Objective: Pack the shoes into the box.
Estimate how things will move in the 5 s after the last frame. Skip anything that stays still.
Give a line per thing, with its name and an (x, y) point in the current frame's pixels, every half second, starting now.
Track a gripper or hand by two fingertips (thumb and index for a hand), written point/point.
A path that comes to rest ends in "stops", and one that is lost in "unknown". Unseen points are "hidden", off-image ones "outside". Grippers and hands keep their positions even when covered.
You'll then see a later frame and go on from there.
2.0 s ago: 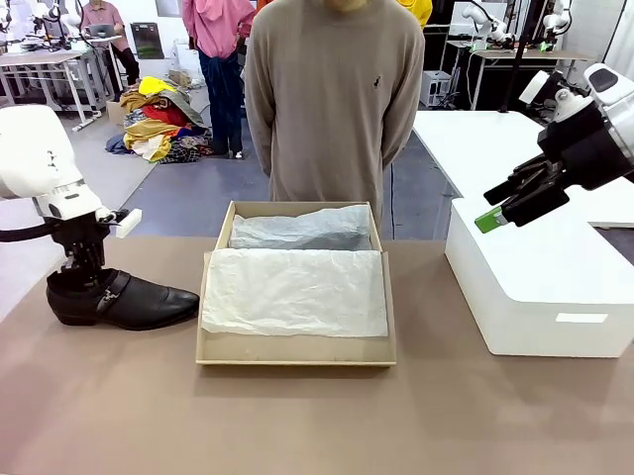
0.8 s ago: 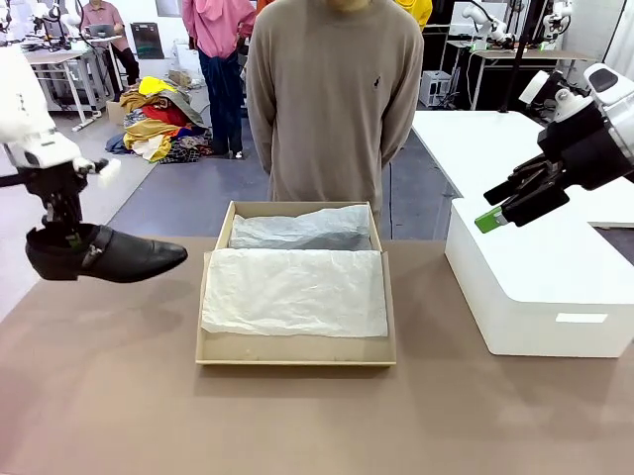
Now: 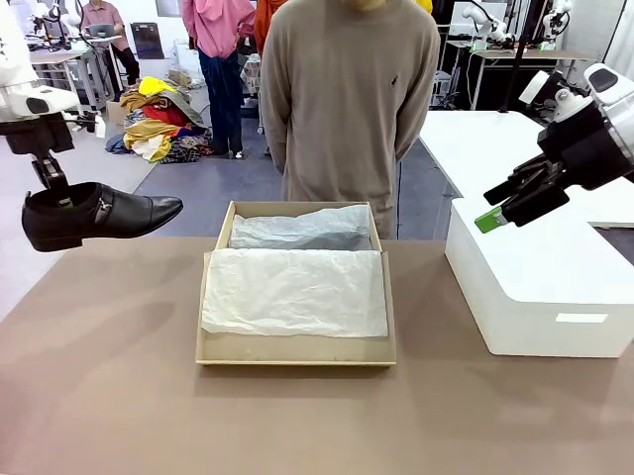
black leather shoe: (99, 216) (102, 217) (116, 200) (132, 189) (145, 190) (157, 191) (188, 181) (218, 171) (224, 169) (230, 171) (251, 178)
robot's left gripper: (70, 215)/(70, 214) (73, 219)/(72, 219) (89, 193)/(88, 193) (126, 193)/(124, 193) (140, 193)/(138, 193) (140, 193)/(138, 193) (169, 176)/(167, 176) (218, 171)/(216, 172) (227, 175)/(225, 176) (230, 177)/(228, 178) (267, 182)/(266, 183)

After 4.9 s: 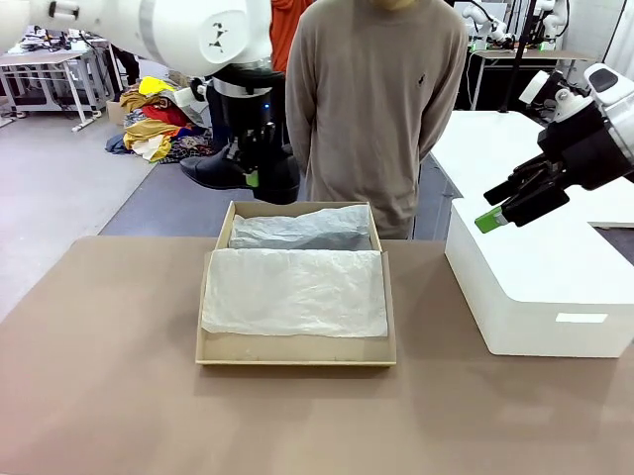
black leather shoe: (244, 174) (279, 192) (288, 196) (297, 200) (301, 203) (299, 207) (300, 216) (302, 224) (304, 231) (306, 238) (306, 243)
robot's left gripper: (258, 181)/(257, 182) (299, 200)/(298, 201) (309, 206)/(308, 207) (313, 206)/(312, 207) (325, 212)/(324, 214) (323, 215)/(323, 216) (325, 223)/(325, 224) (324, 230)/(324, 231) (329, 238)/(329, 239) (332, 246)/(332, 247) (331, 247)/(331, 249)

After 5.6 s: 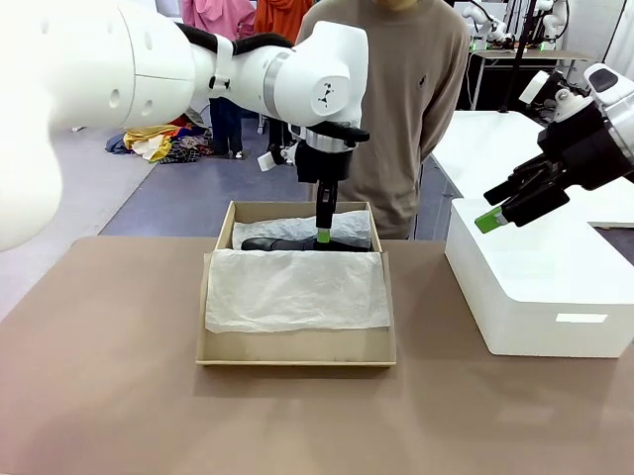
hand on the left: outside outside outside outside outside (278, 210)/(271, 218) (293, 200)/(287, 207) (314, 173)/(308, 181) (323, 160)/(318, 168) (324, 164)/(320, 173) (322, 168)/(317, 177)
hand on the right: outside outside outside outside outside (400, 224)/(406, 231) (388, 198)/(394, 205) (361, 197)/(366, 207) (339, 227)/(341, 238) (328, 240)/(331, 249) (321, 237)/(324, 246)
robot's left gripper: (328, 225)/(325, 240) (313, 193)/(308, 214) (319, 200)/(314, 222) (319, 200)/(314, 221) (315, 189)/(287, 206) (283, 178)/(235, 183) (270, 178)/(220, 180) (273, 179)/(224, 181) (247, 171)/(202, 167) (178, 171)/(153, 160) (129, 166)/(132, 150)

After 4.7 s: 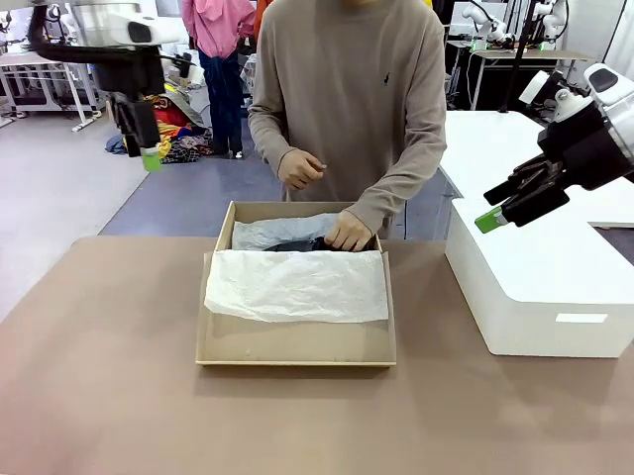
white tissue paper: (297, 272) (296, 272) (296, 273) (296, 273) (304, 255) (299, 216) (301, 237) stops
hand on the left: (324, 167)/(320, 176) (320, 168)/(316, 177) (296, 197)/(285, 209) (259, 245)/(236, 263) (259, 242)/(257, 258) (266, 180)/(267, 188) (273, 215)/(263, 228) (286, 239)/(267, 251) (297, 219)/(283, 228) (307, 198)/(299, 205) outside
hand on the right: (326, 239)/(330, 247) (317, 236)/(321, 245) (316, 235)/(318, 245) (319, 235)/(320, 246) (326, 273)/(333, 295) (342, 190)/(344, 200) (328, 217)/(332, 225) (305, 236)/(312, 250) (361, 223)/(366, 235) (416, 211)/(420, 219) (415, 214)/(416, 221)
robot's left gripper: (152, 168)/(139, 155) (126, 169)/(138, 153) (127, 170)/(139, 153) (127, 170)/(139, 154) (116, 168)/(128, 154) (120, 176)/(127, 170) (123, 169)/(123, 169) (125, 169)/(125, 169) (125, 170)/(125, 169) (130, 180)/(130, 180) (138, 216)/(138, 215)

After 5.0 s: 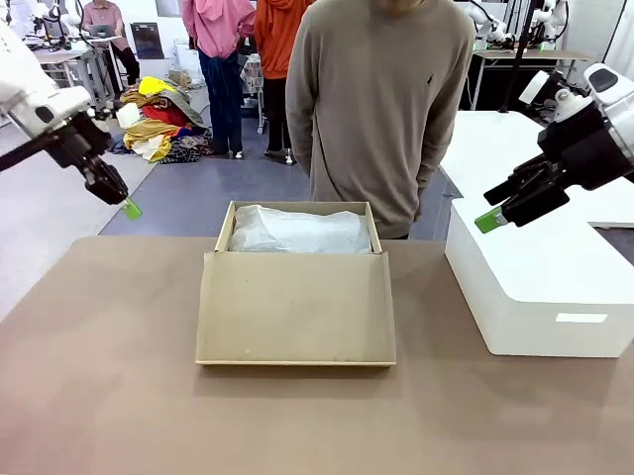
robot's left gripper: (138, 216)/(138, 215) (157, 244)/(157, 244) (156, 243)/(156, 243) (159, 249)/(159, 249) (173, 272)/(173, 272) (186, 286)/(186, 286) (193, 291)/(193, 291) (201, 287)/(201, 287) (210, 288)/(210, 288) (217, 292)/(217, 292) (220, 296)/(220, 296)

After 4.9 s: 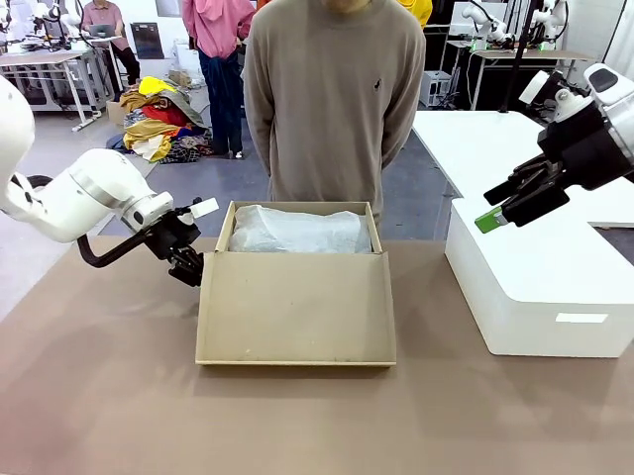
cardboard shoebox with hinged lid: (296, 286) (297, 285) (298, 278) (302, 260) (304, 249) stops
robot's left gripper: (220, 295)/(220, 295) (219, 297)/(220, 297) (218, 298)/(218, 298) (221, 279)/(222, 279) (231, 245)/(231, 245) (229, 224)/(229, 224) (236, 225)/(236, 225) (230, 230)/(230, 230) (234, 229)/(234, 229) (230, 229)/(230, 229) (179, 221)/(185, 214)

